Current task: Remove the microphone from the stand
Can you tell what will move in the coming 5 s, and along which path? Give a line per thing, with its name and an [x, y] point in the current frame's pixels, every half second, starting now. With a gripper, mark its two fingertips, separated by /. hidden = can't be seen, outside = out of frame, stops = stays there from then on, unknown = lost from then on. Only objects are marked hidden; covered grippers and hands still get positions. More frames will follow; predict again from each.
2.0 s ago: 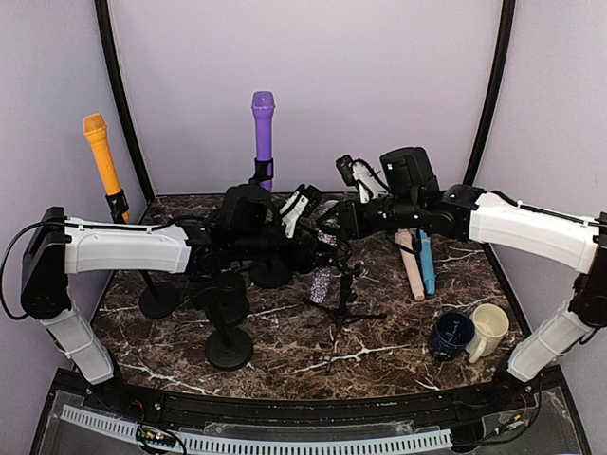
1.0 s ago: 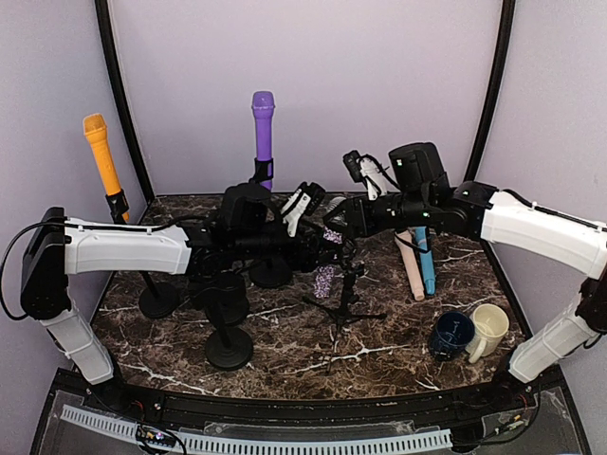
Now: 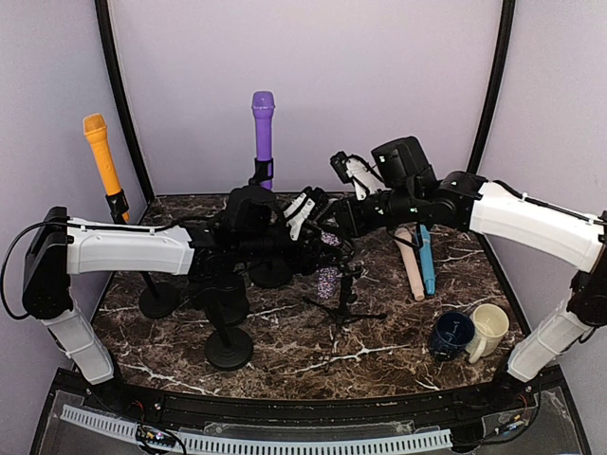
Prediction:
glittery microphone: [329, 246] [330, 241] [335, 224] [341, 208] [359, 189] [387, 186] [407, 234] [398, 246] [389, 257] stops
robot's left gripper: [319, 234]/[337, 252] [318, 235]/[336, 253] [319, 233]/[337, 252] [319, 235]/[337, 254] [317, 235]/[335, 254] [314, 231]/[335, 253] [277, 181]/[302, 196] [244, 191]/[268, 204] [233, 192]/[258, 204] [230, 195]/[255, 207] [227, 202]/[252, 214]
robot's right gripper: [318, 223]/[335, 217] [319, 217]/[337, 211] [325, 209]/[343, 204] [336, 181]/[354, 178] [364, 152]/[382, 152] [386, 152]/[406, 154] [397, 203]/[417, 203] [381, 225]/[400, 224] [370, 226]/[388, 225] [366, 233]/[383, 232] [371, 234]/[388, 233]

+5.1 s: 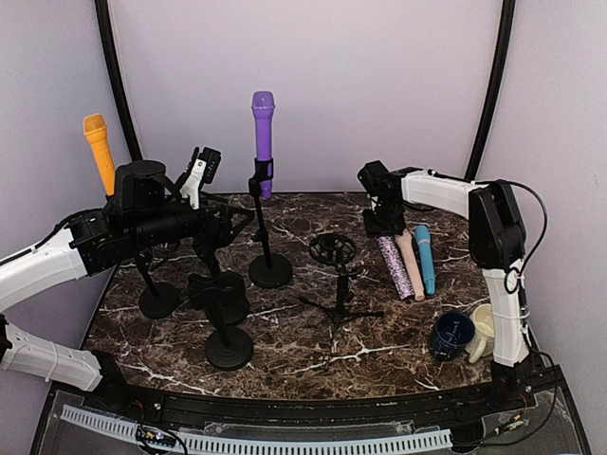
purple microphone: [264, 142] [264, 142] [264, 142] [264, 142] [264, 142] [264, 142] [264, 142] [265, 142] [275, 144] [292, 142] [309, 141]
black round-base microphone stand: [267, 236] [267, 236] [267, 236] [267, 236] [267, 236] [267, 236] [267, 236] [267, 236] [271, 239] [284, 236] [297, 234]
robot's left gripper: [227, 202]/[252, 214] [226, 202]/[252, 214] [226, 201]/[252, 213] [222, 197]/[249, 207] [232, 179]/[255, 183] [245, 185]/[265, 189] [251, 185]/[264, 189] [256, 187]/[263, 189] [263, 189]/[268, 192] [291, 184]/[295, 188] [305, 183]/[309, 188]
robot's right gripper: [373, 235]/[389, 233] [371, 236]/[393, 234] [366, 233]/[389, 231] [373, 221]/[400, 220] [375, 217]/[403, 217] [382, 210]/[410, 212] [384, 212]/[412, 214] [386, 211]/[414, 213] [389, 204]/[417, 207] [392, 206]/[420, 212] [392, 211]/[418, 218]

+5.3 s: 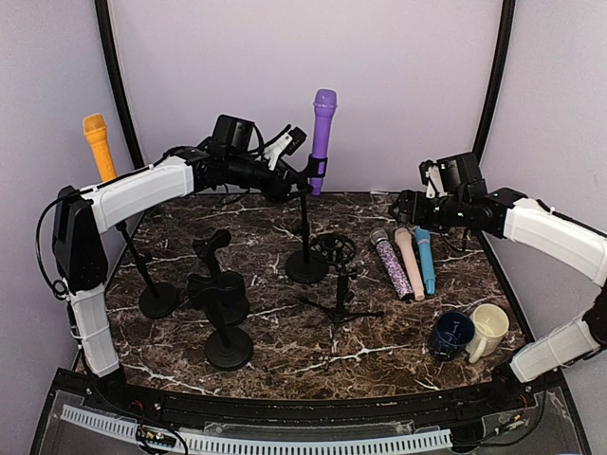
robot's left gripper: [303, 180]/[312, 191] [290, 186]/[304, 201] [281, 194]/[294, 208] [292, 209]/[302, 219] [294, 225]/[303, 236] [292, 219]/[302, 229] [291, 216]/[302, 227] [281, 194]/[293, 203] [286, 208]/[298, 220] [288, 221]/[300, 234] [288, 227]/[300, 239]
robot's right gripper: [390, 210]/[417, 218] [390, 210]/[417, 218] [392, 210]/[418, 219] [392, 212]/[419, 221] [393, 211]/[420, 220] [393, 211]/[420, 220] [393, 213]/[419, 221] [393, 212]/[420, 221] [393, 214]/[420, 223] [393, 214]/[420, 223] [375, 197]/[397, 205]

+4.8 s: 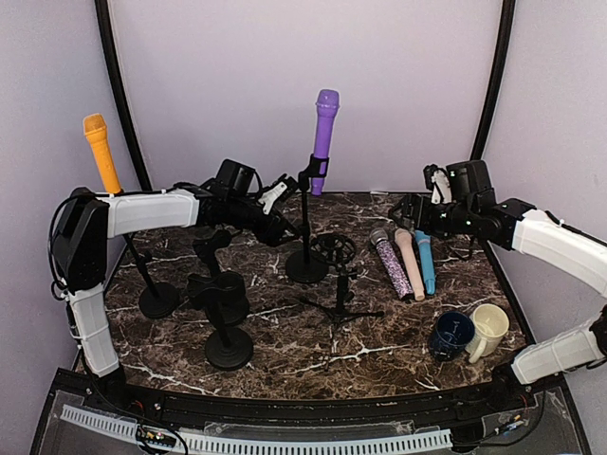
robot's right gripper: [390, 213]/[417, 222] [341, 191]/[360, 192] [310, 208]/[323, 205] [298, 204]/[309, 202] [299, 204]/[305, 203] [301, 200]/[304, 199] [296, 205]/[300, 203] stops

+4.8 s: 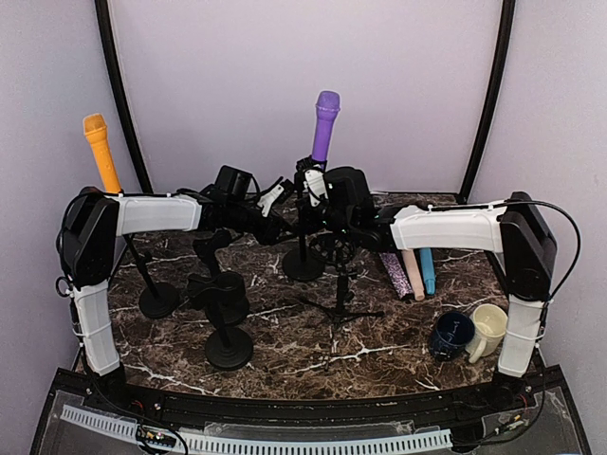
robot's left gripper: [291, 228]/[297, 234] [292, 230]/[297, 235] [290, 234]/[295, 237] [288, 233]/[294, 236] [279, 222]/[290, 235] [282, 218]/[292, 235] [286, 215]/[294, 229] [281, 221]/[292, 235] [284, 221]/[293, 233] [285, 224]/[292, 235] [288, 228]/[291, 234]

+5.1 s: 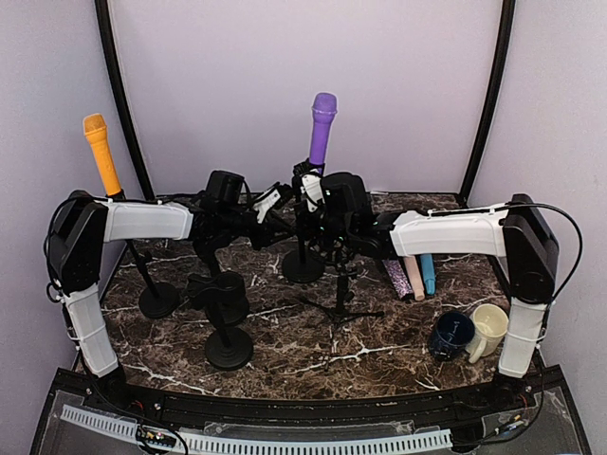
robot's left gripper: [288, 228]/[291, 233] [291, 228]/[293, 231] [290, 229]/[292, 230] [291, 229]/[292, 230] [291, 230]/[292, 230] [287, 230]/[293, 229] [282, 218]/[290, 219] [284, 222]/[291, 224] [287, 225]/[294, 226] stops
robot's right gripper: [294, 208]/[298, 207] [295, 208]/[299, 206] [295, 208]/[299, 206] [295, 208]/[299, 206] [296, 208]/[299, 206] [296, 208]/[299, 206] [293, 200]/[304, 195] [292, 197]/[308, 191] [295, 202]/[315, 194] [296, 197]/[320, 189] [294, 201]/[317, 194]

